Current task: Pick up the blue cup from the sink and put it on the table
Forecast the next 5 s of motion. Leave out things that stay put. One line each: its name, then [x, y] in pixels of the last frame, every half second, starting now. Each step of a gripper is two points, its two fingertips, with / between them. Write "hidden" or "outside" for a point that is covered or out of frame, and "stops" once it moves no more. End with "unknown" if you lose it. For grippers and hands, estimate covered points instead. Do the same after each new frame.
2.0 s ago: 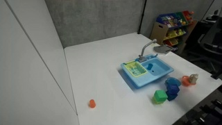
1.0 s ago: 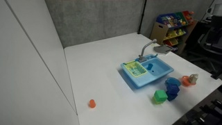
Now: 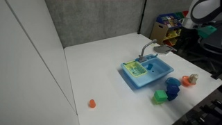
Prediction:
gripper: [182, 50]/[175, 54] [174, 54]/[168, 58] [167, 57]/[161, 61] [165, 59]/[159, 63] [163, 61]/[158, 65] [159, 61]/[153, 65] [155, 63]/[150, 66] [153, 63]/[148, 67] [153, 62]/[147, 66] [152, 65]/[148, 68] [150, 65]/[148, 67]

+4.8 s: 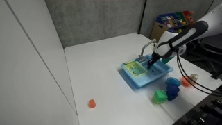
small blue cup: [150, 67] [151, 65] [156, 60] [162, 56] [175, 55] [186, 54] [188, 59] [185, 63] [180, 65] [176, 67] [175, 68]
gripper: [151, 66]/[148, 68] [151, 65]/[149, 66] [155, 60]/[153, 61] [163, 55]/[161, 57] [176, 51]/[173, 53] [189, 53]/[185, 55] [190, 58]/[186, 59] [186, 64]/[183, 64] [182, 66]/[178, 66] [178, 67]/[174, 68] [178, 66]/[172, 67]

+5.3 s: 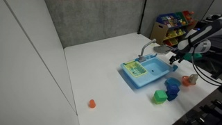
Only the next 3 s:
gripper: [179, 63]/[171, 64] [175, 58]/[167, 59] [171, 55]/[163, 58] [173, 54]/[165, 57] [175, 50]/[166, 53] [180, 43]/[171, 46] [187, 32]/[177, 35]

